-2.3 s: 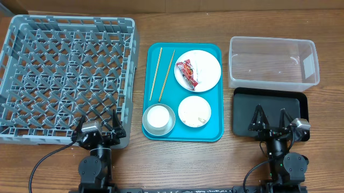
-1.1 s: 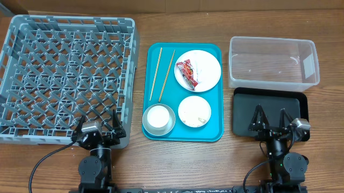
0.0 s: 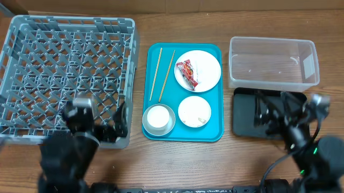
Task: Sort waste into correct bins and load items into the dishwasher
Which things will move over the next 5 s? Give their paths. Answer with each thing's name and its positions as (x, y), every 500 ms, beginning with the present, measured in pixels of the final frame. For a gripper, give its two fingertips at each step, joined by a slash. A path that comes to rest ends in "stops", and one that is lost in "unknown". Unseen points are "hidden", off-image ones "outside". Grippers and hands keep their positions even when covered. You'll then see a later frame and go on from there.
white cup: (158, 117) (158, 117) (158, 117) (158, 117) (158, 117) (157, 117) (156, 117) (164, 102) (173, 85) (171, 78) (172, 77)
robot's left gripper: (92, 98)/(125, 101) (118, 95)/(140, 94) (144, 112)/(162, 115) (141, 113)/(155, 114) (118, 106)/(138, 102) (119, 107)/(139, 104) (119, 108)/(139, 104) (113, 107)/(133, 102) (122, 100)/(141, 97) (153, 81)/(160, 87) (154, 82)/(156, 89)
robot's right gripper: (257, 90)/(282, 90) (238, 64)/(258, 70) (229, 79)/(245, 86) (208, 94)/(226, 95) (169, 107)/(180, 105) (169, 113)/(177, 113) (166, 109)/(174, 109) (166, 115)/(166, 115) (186, 83)/(186, 83) (184, 71)/(184, 71) (180, 65)/(180, 65)

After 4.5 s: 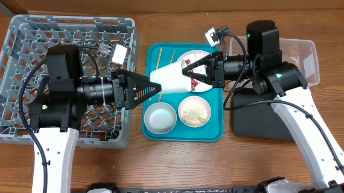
white cup: (171, 78) (172, 77) (175, 78) (181, 80) (166, 87) (156, 82) (157, 81) (160, 81) (161, 81) (143, 86) (94, 111)
robot's left gripper: (153, 81)/(160, 87) (154, 82)/(156, 89) (156, 83)/(156, 92) (157, 83)/(157, 92) (157, 82)/(157, 91) (158, 83)/(157, 92) (157, 83)/(157, 91) (157, 82)/(157, 92) (157, 82)/(157, 89) (145, 81)/(150, 81) (80, 123)/(97, 112)
robot's right gripper: (184, 71)/(184, 71) (180, 65)/(180, 65) (184, 66)/(184, 66) (188, 69)/(188, 69) (170, 76)/(170, 76) (162, 71)/(162, 71) (170, 66)/(170, 66) (171, 71)/(171, 71) (173, 79)/(170, 70) (193, 65)/(206, 70) (198, 73)/(216, 77)

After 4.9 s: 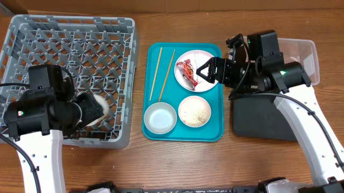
white cup: (94, 110) (94, 119) (94, 126) (92, 129) (92, 129) (92, 129) hidden hidden hidden hidden hidden
red snack wrapper: (187, 73) (187, 73) (187, 73) (187, 73) (187, 73) (187, 73) hidden hidden hidden (242, 65) (241, 65)
robot's left gripper: (85, 120)/(101, 109) (82, 127)/(98, 117) (85, 133)/(107, 118) (75, 110)/(101, 93) (115, 98)/(141, 95) (96, 94)/(131, 98) (95, 102)/(130, 105) stops
robot's right gripper: (198, 72)/(216, 77) (198, 75)/(216, 79) (198, 76)/(217, 80) (198, 77)/(217, 81) (188, 82)/(204, 81) (183, 80)/(196, 78) (192, 84)/(192, 84) (216, 53)/(216, 53) (231, 64)/(245, 67) (188, 64)/(204, 61) (202, 78)/(203, 77)

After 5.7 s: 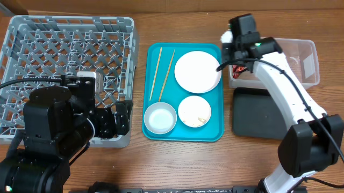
white paper napkin: (227, 38) hidden hidden hidden hidden (236, 63) stops
small pinkish-white bowl: (195, 112) (195, 112) (195, 112) (195, 112) (195, 112) (195, 112) (195, 112) (198, 113) (202, 115) (216, 112) (241, 101)
white rice: (195, 114) (195, 114) (195, 114) (195, 114) (195, 114) (195, 114) (195, 114) (198, 116) (202, 119) (216, 115) (246, 106)
robot's right gripper: (232, 55)/(232, 55) (226, 64)/(243, 66) (184, 74)/(211, 67) (187, 95)/(215, 88) (199, 89)/(228, 85) (183, 94)/(188, 94) (176, 104)/(187, 106) (178, 106)/(183, 107) (188, 112)/(188, 112) (203, 106)/(203, 106) (232, 99)/(232, 99)

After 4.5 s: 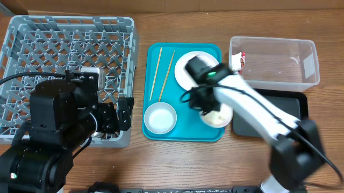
small pinkish-white bowl: (216, 112) (241, 101) (246, 103) (258, 102) (263, 100) (260, 100) (259, 99) (245, 102) (219, 97) (208, 104) (204, 107)
white rice: (216, 115) (246, 106) (255, 118) (259, 120) (264, 122) (265, 122) (265, 122) (265, 121) (267, 118) stops
robot's left gripper: (98, 98)/(133, 101) (99, 98)/(133, 100) (99, 98)/(133, 100) (100, 97)/(134, 99) (101, 96)/(134, 98) (103, 95)/(136, 96) (106, 92)/(138, 93) (110, 90)/(141, 90) (116, 90)/(145, 89) (119, 91)/(147, 89) (120, 92)/(148, 90)
robot's right gripper: (203, 106)/(203, 106) (232, 99)/(232, 99) (245, 102)/(245, 102) (256, 99)/(256, 99) (263, 101)/(263, 101) (261, 99)/(261, 99) (259, 99)/(259, 99) (247, 101)/(247, 101) (218, 89)/(218, 89) (192, 106)/(192, 106) (179, 111)/(200, 109)

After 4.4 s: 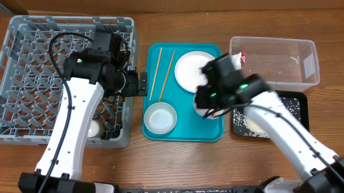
small pinkish-white bowl: (209, 104) (205, 106) (201, 108) (197, 110) stops
robot's left gripper: (119, 91)/(147, 89) (120, 92)/(148, 90) (120, 92)/(148, 90) (120, 92)/(148, 90) (120, 92)/(148, 90) (120, 92)/(148, 90) (120, 92)/(148, 90) (120, 92)/(147, 90) (138, 91)/(159, 85) (167, 99)/(185, 101) (179, 104)/(187, 106)
robot's right gripper: (197, 101)/(197, 101) (181, 112)/(198, 110) (186, 92)/(215, 89) (224, 98)/(257, 90) (253, 95)/(283, 94) (256, 109)/(284, 108) (254, 108)/(281, 108) stops

